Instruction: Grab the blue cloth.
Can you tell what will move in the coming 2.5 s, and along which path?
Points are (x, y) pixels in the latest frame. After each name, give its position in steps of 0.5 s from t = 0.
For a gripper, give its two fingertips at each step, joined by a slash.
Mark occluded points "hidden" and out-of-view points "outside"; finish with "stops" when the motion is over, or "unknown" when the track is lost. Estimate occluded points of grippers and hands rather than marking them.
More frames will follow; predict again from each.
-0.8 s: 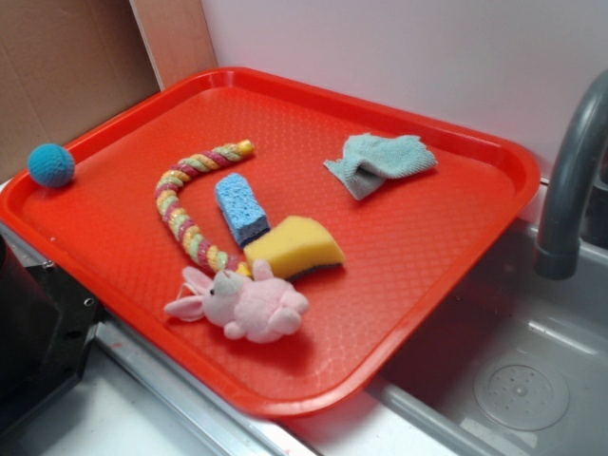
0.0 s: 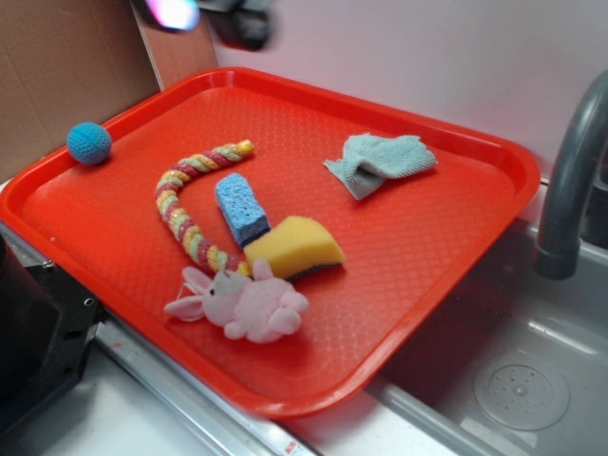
light blue cloth: (379, 162) (379, 162) (379, 162) (375, 163) (368, 165) (362, 166)
robot's right gripper: (184, 38)/(245, 52) (281, 63)/(346, 74) (321, 106)/(398, 118) (354, 145)/(430, 156) (320, 190)/(388, 202) (324, 193)/(360, 200)

